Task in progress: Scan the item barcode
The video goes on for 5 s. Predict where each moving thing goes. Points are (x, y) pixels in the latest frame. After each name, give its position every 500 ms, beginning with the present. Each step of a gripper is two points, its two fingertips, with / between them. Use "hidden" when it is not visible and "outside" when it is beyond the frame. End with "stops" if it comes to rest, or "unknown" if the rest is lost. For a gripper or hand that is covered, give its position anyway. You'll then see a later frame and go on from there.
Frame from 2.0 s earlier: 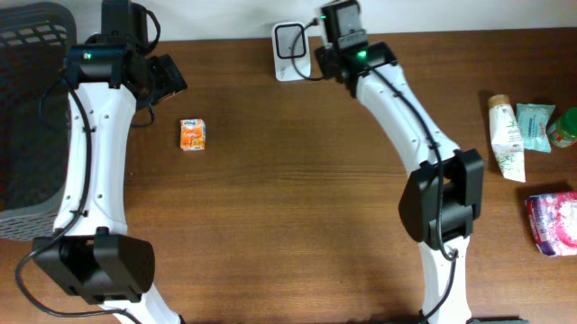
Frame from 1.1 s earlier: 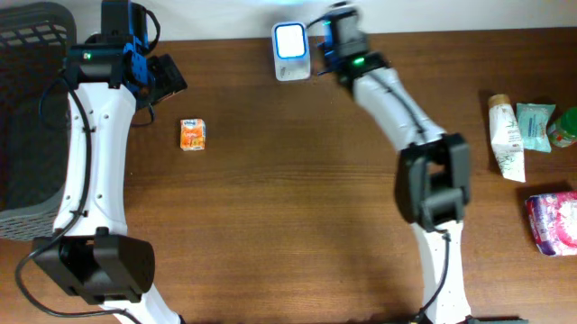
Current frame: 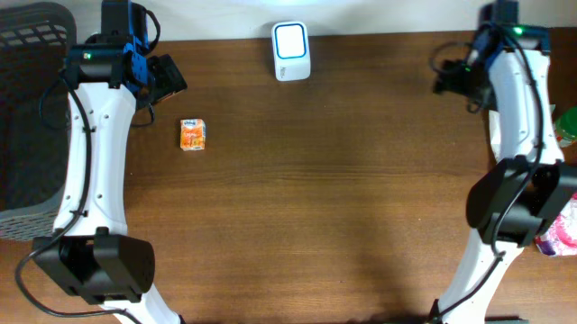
small orange packet: (193, 134) (193, 134) (192, 132) (189, 120) (185, 108) hidden hidden (238, 141) (238, 141) (238, 141) hidden
robot's left gripper: (126, 108)/(170, 84) (152, 96)/(191, 76) (165, 116)/(190, 108) (181, 133)/(191, 130) (178, 100)/(178, 100) (249, 143)/(251, 144) (255, 112)/(255, 112) (223, 131)/(233, 134) (184, 98)/(229, 96) (127, 105)/(170, 91) (120, 109)/(162, 93)
robot's right gripper: (442, 93)/(482, 106) (383, 86)/(424, 95) (383, 86)/(424, 95) (383, 86)/(424, 95) (383, 86)/(424, 95) (383, 86)/(424, 95) (383, 86)/(424, 95) (383, 86)/(424, 95) (378, 82)/(418, 93) (244, 115)/(274, 111) (218, 140)/(238, 133)

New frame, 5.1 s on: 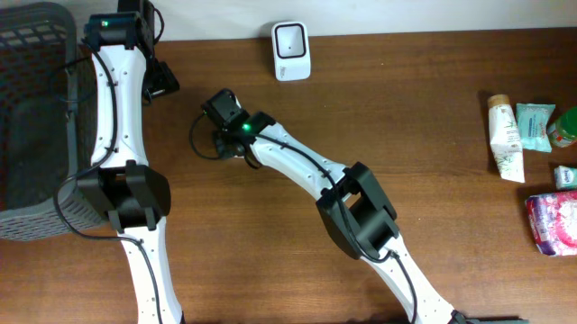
small orange packet: hidden (261, 148) (279, 126) hidden hidden (289, 139) (298, 136) (299, 128) (303, 86) (302, 71) hidden
robot's right gripper: (223, 144)/(237, 138) (256, 139)/(256, 139) (308, 142)/(314, 145) (253, 128)/(279, 119) (278, 134)/(278, 134) (293, 138)/(296, 140) (303, 122)/(324, 126) (300, 135)/(307, 136) (308, 87)/(308, 87) (306, 72)/(306, 72) (329, 97)/(329, 97)

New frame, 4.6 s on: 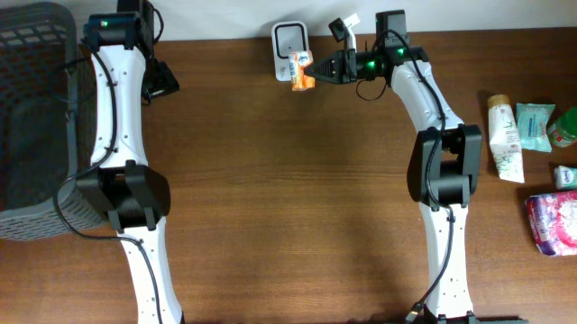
small orange packet: (302, 71) hidden hidden (493, 115) (536, 165) (538, 174) stops
robot's right gripper: (306, 72)/(306, 72) (326, 64)/(326, 64) (300, 37)/(300, 37) (508, 111)/(508, 111) (520, 139)/(565, 154) (496, 128)/(560, 152) (459, 201)/(521, 213) (410, 190)/(458, 186) (403, 192)/(451, 184) (399, 198)/(445, 190) (399, 198)/(445, 190)

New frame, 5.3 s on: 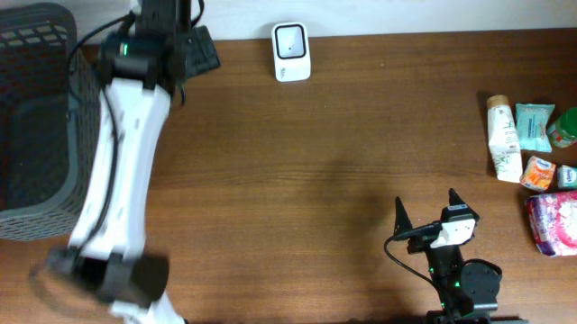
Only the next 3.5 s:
robot's left gripper: (150, 71)/(200, 53) (136, 201)/(189, 187) (168, 188)/(217, 195) (149, 204)/(198, 204) stops

